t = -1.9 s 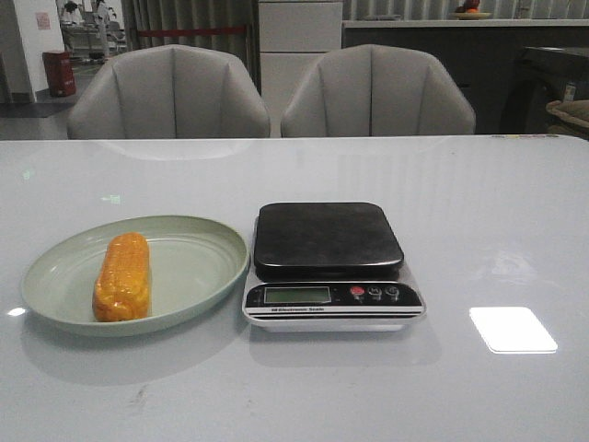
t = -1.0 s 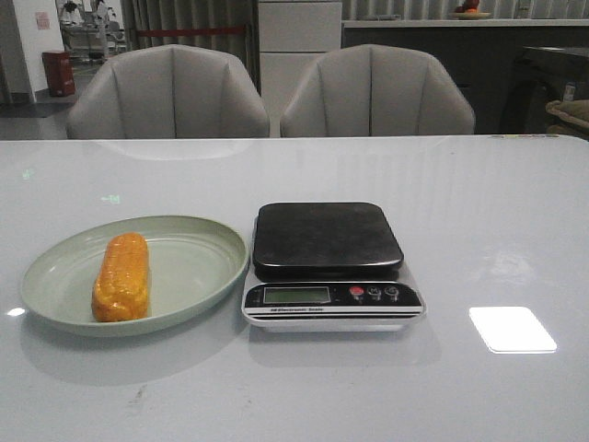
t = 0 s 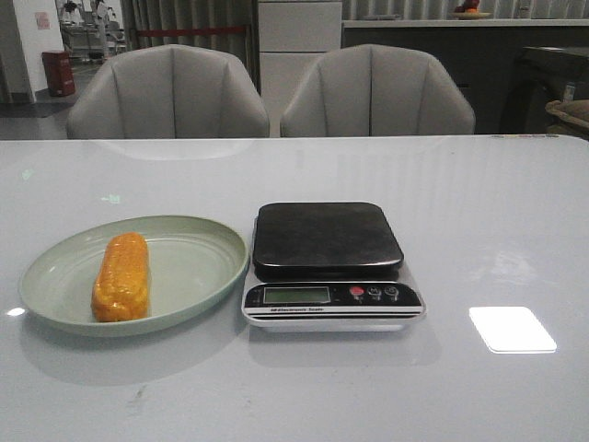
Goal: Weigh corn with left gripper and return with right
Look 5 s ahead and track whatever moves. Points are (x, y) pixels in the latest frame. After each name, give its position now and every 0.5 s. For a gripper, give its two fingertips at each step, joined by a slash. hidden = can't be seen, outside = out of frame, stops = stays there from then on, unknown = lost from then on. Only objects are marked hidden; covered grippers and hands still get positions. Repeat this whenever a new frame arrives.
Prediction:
orange corn cob: (122, 277) (122, 277) (122, 277) (124, 277) (125, 277) (135, 267) (171, 226) (272, 203) (306, 223) (312, 227) (312, 227)
robot's left gripper: outside outside outside outside/(34, 148) (92, 245)/(158, 239) (123, 294)/(176, 291) (160, 265)/(192, 263) (288, 205)/(319, 203) (307, 242)/(353, 236) (306, 215)/(353, 209) (240, 78)/(292, 68)

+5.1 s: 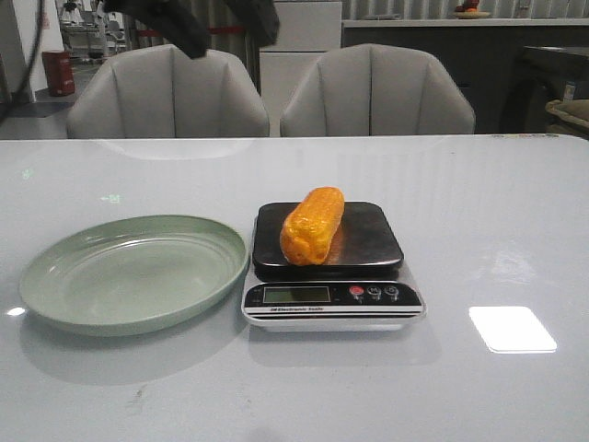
orange corn cob: (312, 227) (312, 227) (312, 227) (312, 227) (312, 227) (312, 227) (312, 227) (312, 227) (312, 227) (283, 218) (218, 198)
robot's left gripper: (222, 64)/(274, 53) outside outside outside outside outside outside outside stops
robot's right gripper: outside outside outside outside outside outside (552, 121)/outside (320, 123)/(393, 143) (273, 187)/(342, 196) (282, 252)/(335, 260) (200, 221)/(251, 230)

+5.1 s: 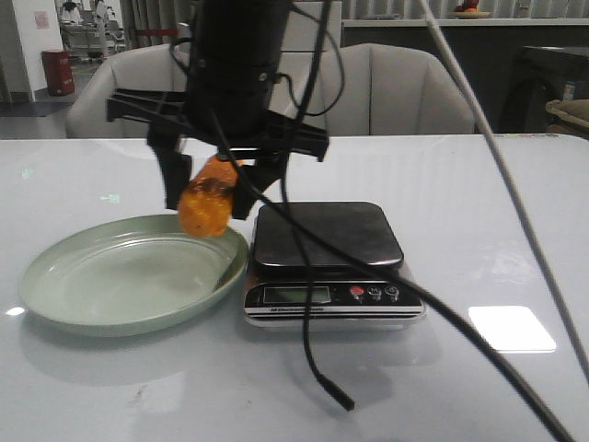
orange corn cob: (210, 195) (138, 269) (132, 274) stops
robot's right gripper: (177, 222)/(229, 231) (96, 292)/(153, 301) (110, 241)/(184, 247) (190, 114)/(259, 113) (332, 42)/(404, 45) outside outside outside outside stops

